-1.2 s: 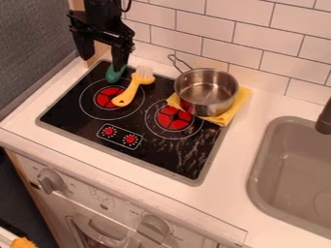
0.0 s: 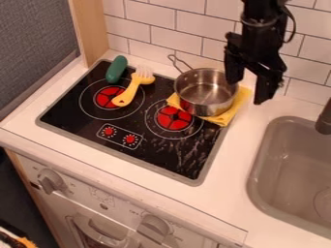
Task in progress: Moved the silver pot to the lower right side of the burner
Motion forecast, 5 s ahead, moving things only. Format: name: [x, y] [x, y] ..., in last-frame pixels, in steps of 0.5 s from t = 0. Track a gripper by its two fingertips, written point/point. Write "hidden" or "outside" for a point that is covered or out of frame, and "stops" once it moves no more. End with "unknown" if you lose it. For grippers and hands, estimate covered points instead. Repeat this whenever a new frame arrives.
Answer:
silver pot: [205, 91] [207, 91] [208, 91] [207, 91] [205, 91] [194, 91] [176, 92] [163, 97] [166, 122] [172, 144] [182, 149]
black robot gripper: [232, 83]/[259, 104] [233, 91]/[250, 104] [233, 99]/[242, 104] [230, 100]/[238, 106] [226, 101]/[235, 109] [215, 99]/[223, 106] [198, 95]/[206, 101] [185, 97]/[192, 102] [187, 125]/[195, 130] [190, 145]/[199, 152] [190, 139]/[205, 149]

